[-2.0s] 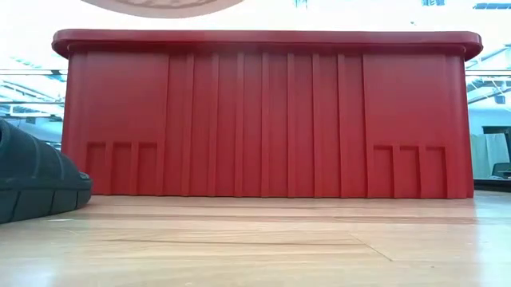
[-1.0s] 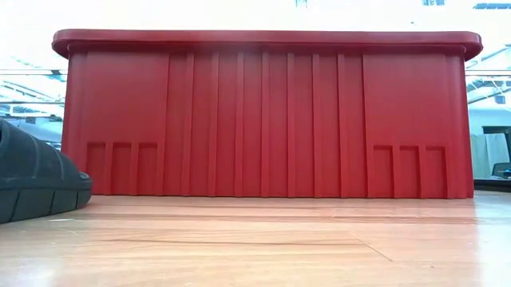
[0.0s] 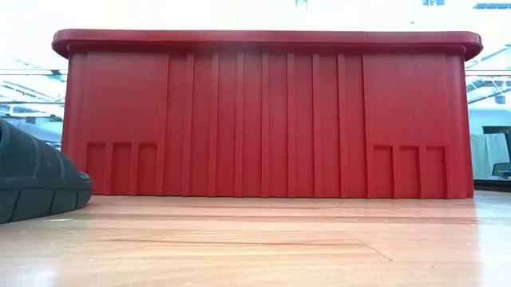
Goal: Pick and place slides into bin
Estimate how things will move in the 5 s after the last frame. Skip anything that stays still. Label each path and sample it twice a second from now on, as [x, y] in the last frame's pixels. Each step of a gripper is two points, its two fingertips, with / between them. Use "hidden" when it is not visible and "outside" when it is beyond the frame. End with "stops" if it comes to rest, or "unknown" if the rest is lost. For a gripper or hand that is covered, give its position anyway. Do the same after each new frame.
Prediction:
pink slide sandal: hidden hidden hidden hidden hidden hidden [233, 4] [238, 13] [243, 21] hidden hidden
left gripper: outside outside outside outside outside outside outside outside [224, 38]/[254, 18] [221, 69]/[248, 55] [218, 97]/[242, 90]

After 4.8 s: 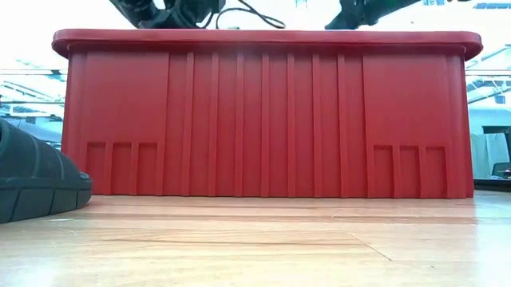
left gripper: [220, 92]/[244, 84] [217, 106]/[241, 99] [214, 120]/[238, 115] [211, 133]/[235, 129] [209, 141]/[233, 137] [208, 143]/[232, 140] [200, 143]/[240, 140] [196, 145]/[244, 141] [196, 143]/[244, 139] [196, 133]/[244, 129] [196, 112]/[244, 108]
right gripper: [307, 52]/[327, 57] [303, 58]/[323, 63] [299, 63]/[319, 69] [296, 68]/[316, 74] [298, 70]/[318, 75] [303, 76]/[323, 81] stops

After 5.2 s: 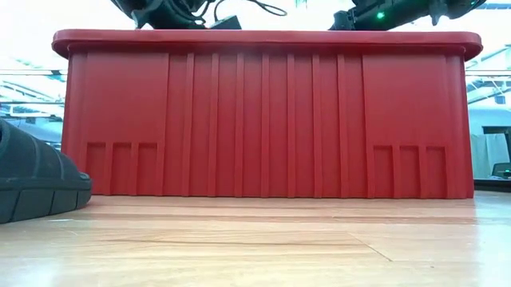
left gripper: [196, 104]/[244, 100] [191, 79]/[234, 73] [188, 64]/[228, 57] outside outside outside outside outside outside outside outside
right gripper: [302, 74]/[322, 80] [293, 62]/[313, 67] [287, 54]/[307, 60] outside outside outside outside outside outside outside outside

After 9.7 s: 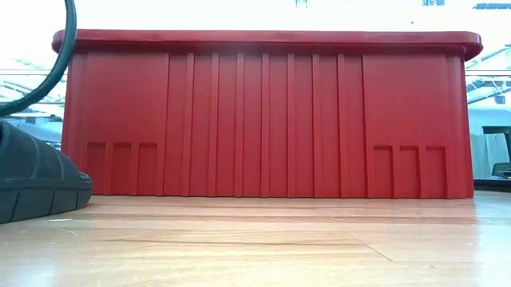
black slide sandal: hidden hidden hidden hidden hidden hidden [168, 12] [175, 22] hidden hidden hidden
left gripper: outside outside outside outside outside outside outside [174, 53]/[195, 48] [184, 100]/[205, 94] [186, 120]/[206, 115] [187, 140]/[208, 135]
right gripper: outside outside outside outside outside outside outside outside [306, 43]/[326, 48] [302, 50]/[322, 56] [298, 58]/[318, 63]

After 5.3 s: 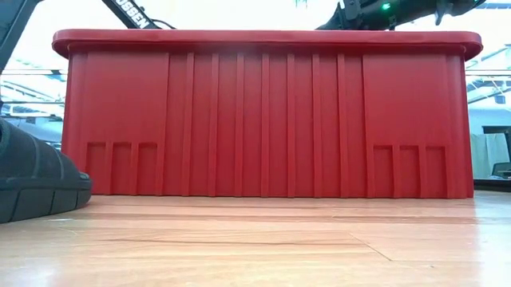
red plastic bin: [267, 113] [267, 113] [267, 113] [267, 113] [267, 113] [267, 113] [267, 113] [267, 113] [265, 112] [256, 107] [249, 104]
left gripper: [188, 151]/[208, 147] [185, 151]/[212, 147] [182, 151]/[216, 147] [180, 151]/[220, 147] [177, 151]/[222, 147] [177, 144]/[221, 140] [176, 126]/[220, 122] [172, 100]/[215, 96] [161, 63]/[202, 61] [148, 38]/[188, 38] outside
right gripper: [295, 62]/[315, 68] [295, 62]/[315, 68] [295, 62]/[315, 68] [295, 62]/[315, 68] [295, 62]/[315, 68] [296, 63]/[316, 68] [297, 63]/[316, 69] [296, 57]/[316, 63] [294, 48]/[314, 53] outside outside

